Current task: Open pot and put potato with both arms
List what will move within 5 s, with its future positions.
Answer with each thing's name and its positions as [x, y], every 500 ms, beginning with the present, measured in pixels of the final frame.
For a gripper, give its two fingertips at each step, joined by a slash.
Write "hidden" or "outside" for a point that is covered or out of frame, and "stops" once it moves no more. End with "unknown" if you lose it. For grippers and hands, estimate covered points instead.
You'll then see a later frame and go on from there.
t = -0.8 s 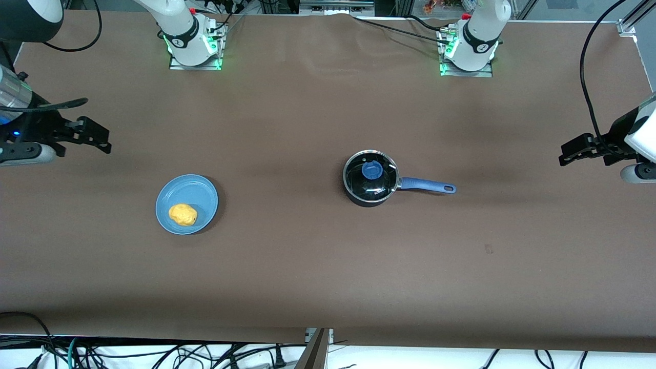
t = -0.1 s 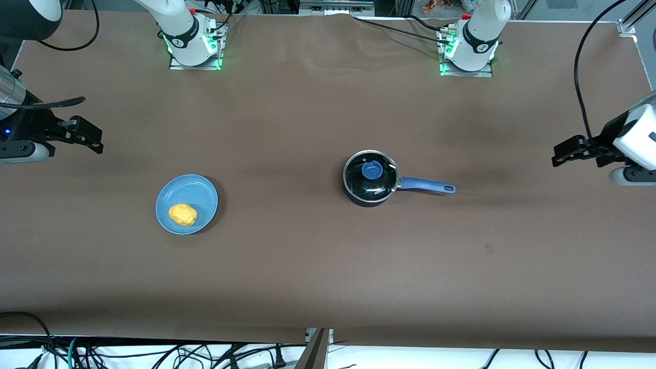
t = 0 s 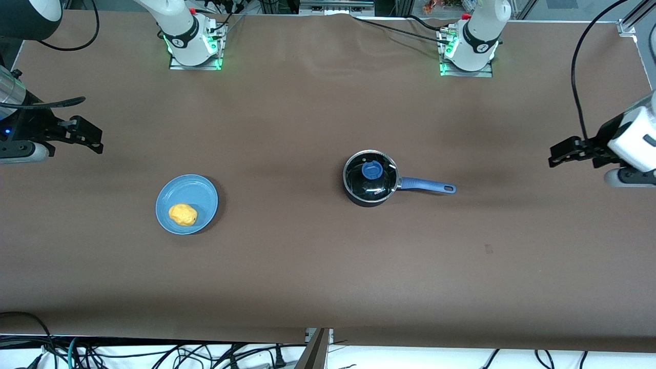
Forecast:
glass lid with blue knob: [370, 175] [370, 175] [370, 175] [370, 175] [370, 175] [369, 175] [366, 175] [370, 176] [408, 184] [520, 198] [540, 205]
robot's left gripper: [551, 163]/[592, 163] [478, 173]/[516, 170] [375, 186]/[406, 181] [360, 182]/[390, 180] [356, 173]/[385, 172] [358, 173]/[384, 173] [361, 173]/[379, 173] [362, 173]/[381, 173] [399, 178]/[420, 180] [519, 197]/[541, 204] [559, 205]/[580, 211]
robot's right gripper: [56, 152]/[99, 150] [56, 152]/[99, 150] [55, 152]/[99, 150] [58, 153]/[102, 150] [56, 153]/[100, 150] [53, 153]/[97, 150] [52, 153]/[97, 150] [65, 149]/[108, 145] [108, 184]/[144, 177] [152, 214]/[181, 202] [169, 226]/[194, 209]

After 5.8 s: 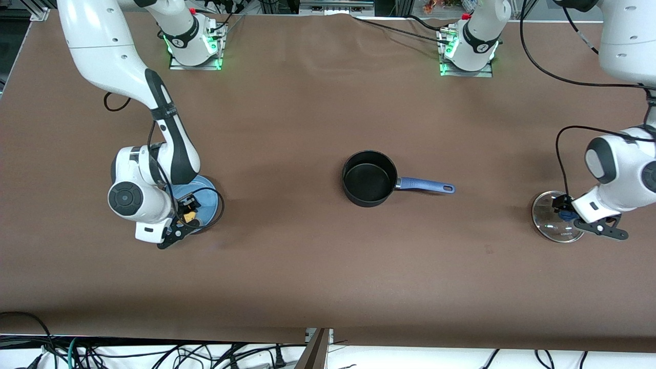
yellow potato: [182, 214] [221, 199] [316, 180] [370, 171] [373, 177] [375, 182] stops
robot's left gripper: [559, 210]/[589, 218] [570, 198]/[606, 201] [582, 164]/[622, 159] [560, 155]/[600, 151] stops
robot's right gripper: [176, 221]/[193, 210] [211, 206]/[231, 200] [316, 182]/[336, 186] [361, 173]/[379, 180] [362, 167]/[386, 177] [325, 183]/[351, 192] [212, 212]/[242, 213] [181, 224]/[211, 223] [167, 236]/[196, 235] [162, 235]/[190, 234] [157, 229]/[186, 227]

